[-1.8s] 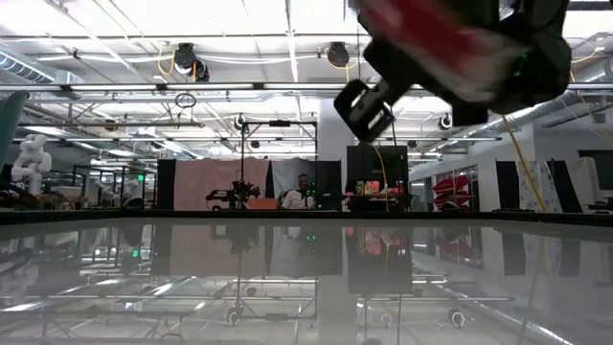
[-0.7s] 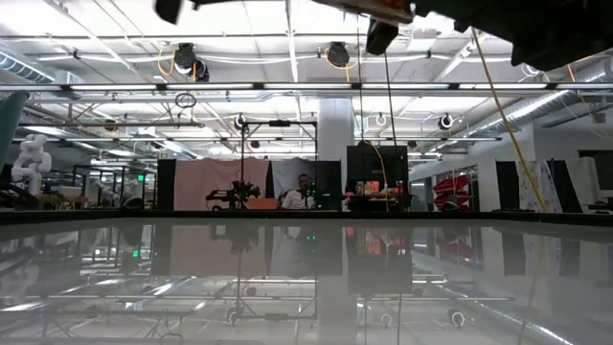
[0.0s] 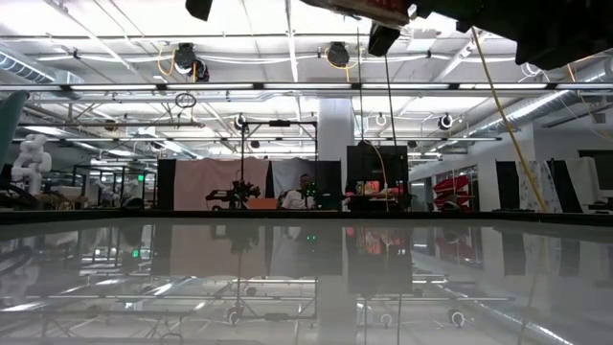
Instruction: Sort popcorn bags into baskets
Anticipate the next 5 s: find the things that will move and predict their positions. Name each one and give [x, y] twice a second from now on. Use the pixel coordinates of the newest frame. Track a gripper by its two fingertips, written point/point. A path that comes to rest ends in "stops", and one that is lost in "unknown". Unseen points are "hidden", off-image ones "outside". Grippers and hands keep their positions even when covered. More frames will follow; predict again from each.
red popcorn bag: [352, 2] hidden hidden hidden hidden hidden [22, 150] [102, 253] [106, 247] [109, 214] [113, 106]
robot's left gripper: outside outside outside outside outside outside outside outside outside outside [155, 28]/outside
robot's right gripper: outside outside/[317, 19] [365, 2]/[343, 39] outside/[358, 33] [390, 2]/[359, 39] outside/[359, 38] [304, 36]/[298, 70] [158, 167]/[186, 184] [192, 252]/[216, 248] [204, 200]/[204, 199] [210, 43]/[210, 43]

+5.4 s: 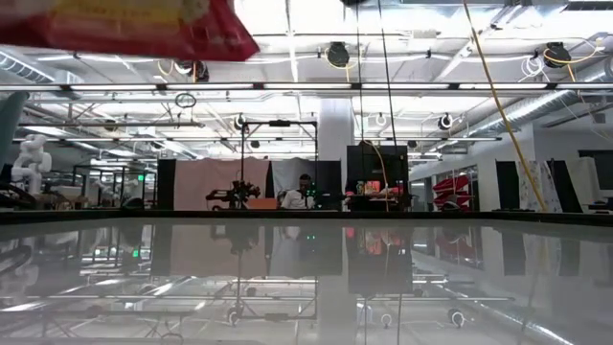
red popcorn bag: [115, 11] [170, 1] hidden [3, 42] hidden hidden hidden hidden hidden hidden hidden
robot's left gripper: [142, 24]/outside outside outside outside outside outside outside outside outside outside outside
robot's right gripper: outside outside [364, 83]/[359, 76] [398, 112]/[389, 111] [391, 95]/[383, 96] [330, 25]/[323, 38] [319, 35]/[312, 47] [320, 38]/[312, 49] [321, 44]/[313, 54] [325, 34]/[314, 46] [331, 39]/[317, 50]

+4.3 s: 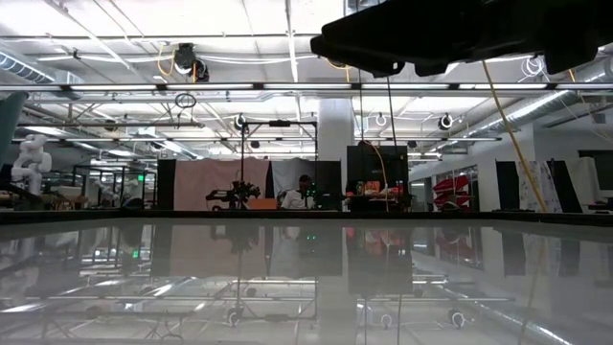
robot's left gripper: outside outside outside [243, 1]/[243, 0] [295, 58]/[295, 57] [282, 86]/[282, 86] [226, 111]/[226, 111] [186, 103]/[185, 103] [175, 87]/[175, 86] [170, 78]/[169, 78] [168, 77]/[168, 76]
robot's right gripper: [322, 35]/[313, 46] [328, 36]/[315, 48] [339, 38]/[326, 48] [374, 37]/[373, 38] [438, 53]/[437, 53] [456, 86]/[456, 86] [461, 95]/[461, 95] [461, 98]/[461, 98] [478, 87]/[478, 87] [468, 90]/[468, 90] [475, 99]/[475, 99]

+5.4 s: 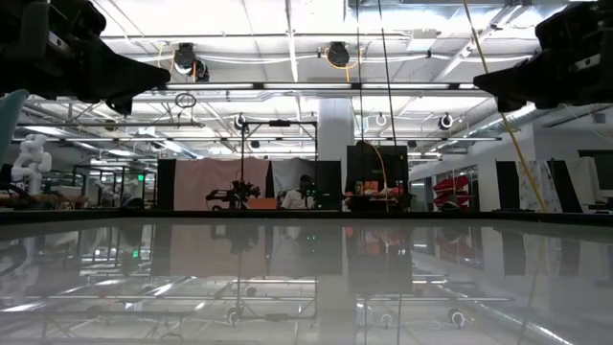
robot's left gripper: [168, 76]/[168, 75] [155, 53]/[154, 52] [144, 57]/[143, 56] [145, 74]/[145, 74] [148, 83]/[148, 82] [153, 88]/[153, 88] stops

